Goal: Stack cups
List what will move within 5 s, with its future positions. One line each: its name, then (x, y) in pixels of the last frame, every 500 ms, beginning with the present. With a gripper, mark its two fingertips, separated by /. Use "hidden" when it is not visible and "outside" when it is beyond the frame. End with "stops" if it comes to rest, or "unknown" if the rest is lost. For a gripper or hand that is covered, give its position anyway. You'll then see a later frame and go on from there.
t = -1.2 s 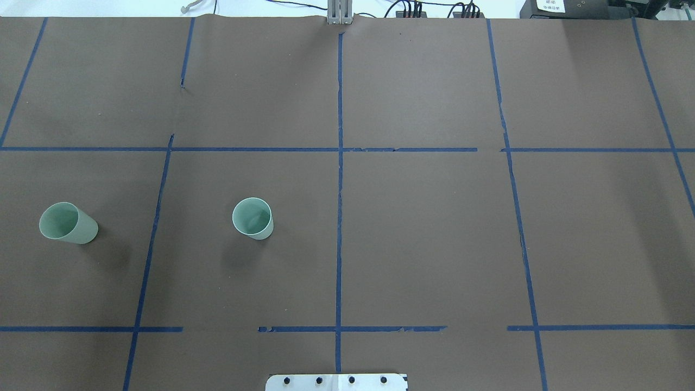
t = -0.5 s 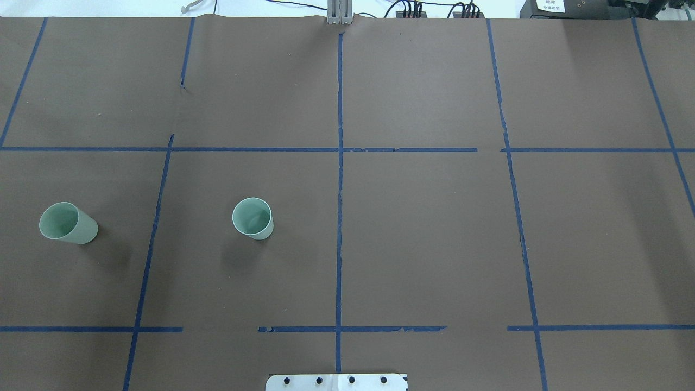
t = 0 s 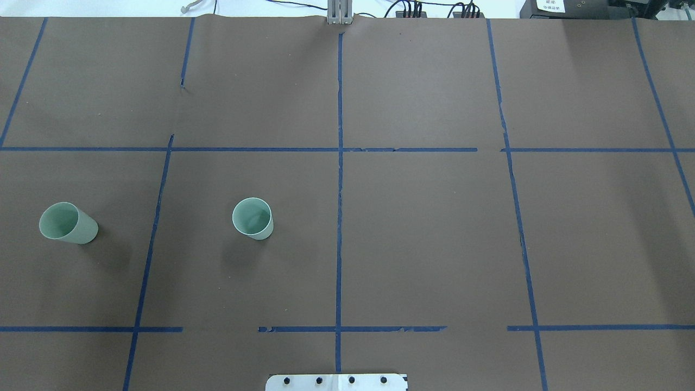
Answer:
mint green cup: (68, 223) (68, 223) (68, 223) (68, 223) (70, 221) (91, 208) (137, 178) (220, 184) (244, 196) (249, 211) (251, 217)
robot's left gripper: outside outside (6, 203)/(49, 201) (21, 218)/(64, 216) (41, 225)/(57, 224) (54, 217)/(55, 217) (104, 183)/(106, 183) (198, 189)/(200, 188) (226, 206)/(227, 206) (224, 206)/(226, 206) (206, 210)/(238, 196)

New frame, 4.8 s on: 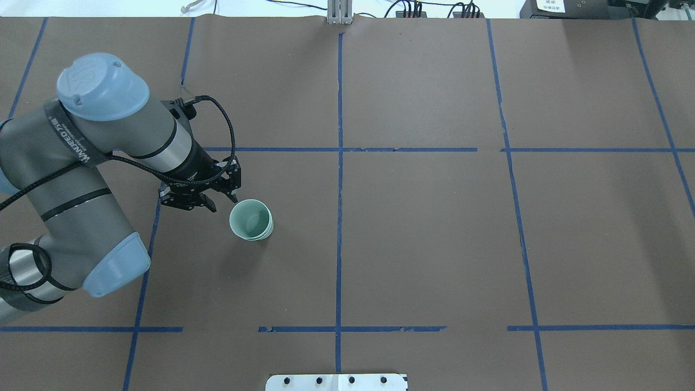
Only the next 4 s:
robot's left gripper: (217, 207)/(231, 201) (191, 210)/(236, 193) (93, 185)/(139, 184) outside outside outside stops

